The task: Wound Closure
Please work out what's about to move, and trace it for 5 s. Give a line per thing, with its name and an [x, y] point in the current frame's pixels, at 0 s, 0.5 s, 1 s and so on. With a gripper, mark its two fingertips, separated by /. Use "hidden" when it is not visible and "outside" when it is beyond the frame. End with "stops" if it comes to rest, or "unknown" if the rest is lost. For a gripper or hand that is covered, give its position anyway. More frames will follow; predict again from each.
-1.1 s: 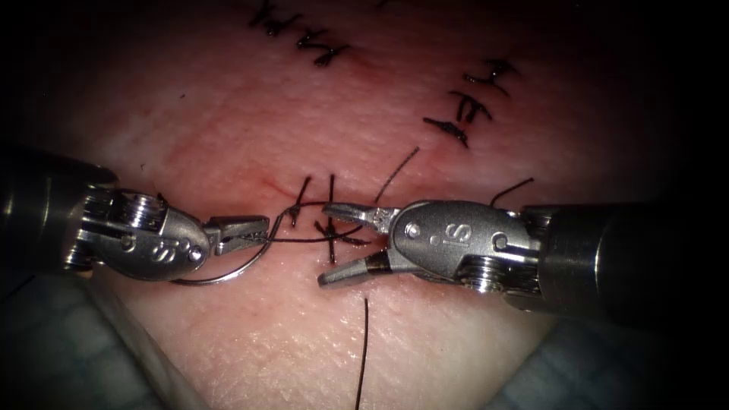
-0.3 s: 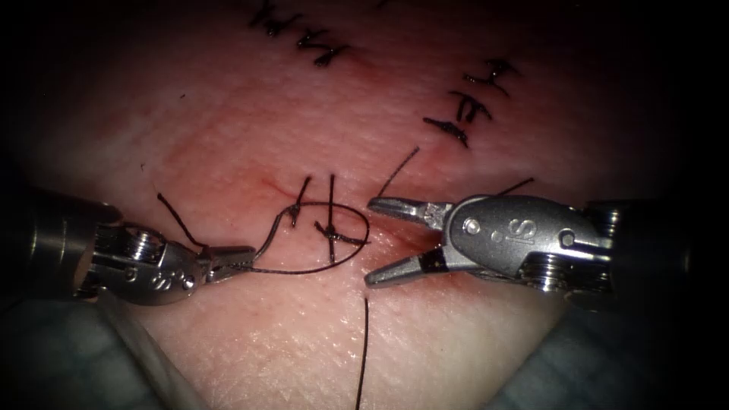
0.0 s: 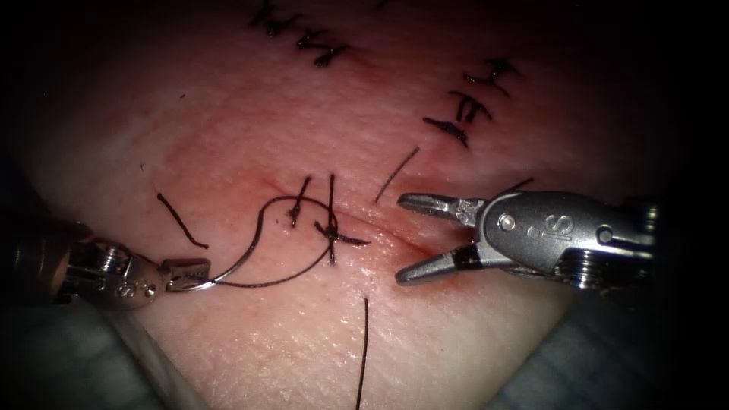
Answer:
curved suture needle: [207, 271] [194, 252] [185, 251] [180, 253] [179, 254] [179, 254] [179, 254] [179, 254] hidden hidden [179, 254]
black suture thread: [290, 277] [272, 250] [249, 233] [246, 241] [245, 243] [245, 243] [245, 243] [245, 243] [251, 249] [260, 260] [266, 262]
left gripper: [210, 263]/[207, 277] [167, 219]/[166, 245] [154, 159]/[153, 261] [100, 128]/[86, 260] [131, 192]/[112, 323] [266, 271]/[233, 375] [368, 332]/[329, 403] [390, 372]/[359, 408] [402, 384]/[381, 404] [407, 378]/[397, 393] [420, 341]/[411, 355]
right gripper: [399, 200]/[395, 277] [396, 204]/[393, 280] [392, 207]/[390, 284] [387, 207]/[385, 284] [397, 203]/[395, 278] [442, 189]/[440, 264] [473, 180]/[472, 256] [472, 184]/[471, 260] [464, 189]/[464, 264] [451, 196]/[453, 270] [433, 219]/[440, 291]

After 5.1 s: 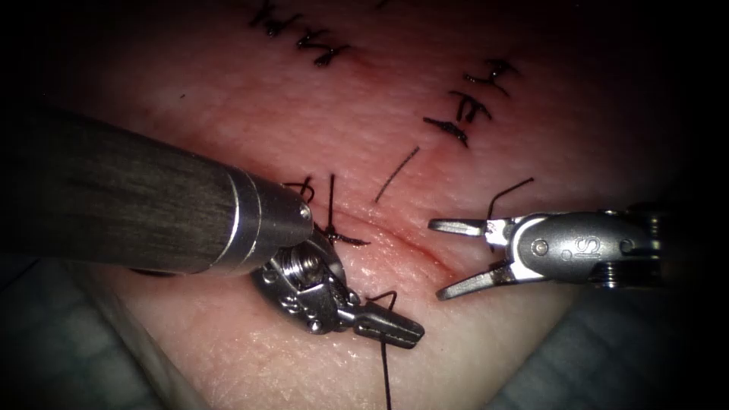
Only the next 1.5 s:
right gripper: [429, 224]/[437, 296] [414, 235]/[426, 305] [399, 245]/[414, 314] [390, 252]/[407, 319]

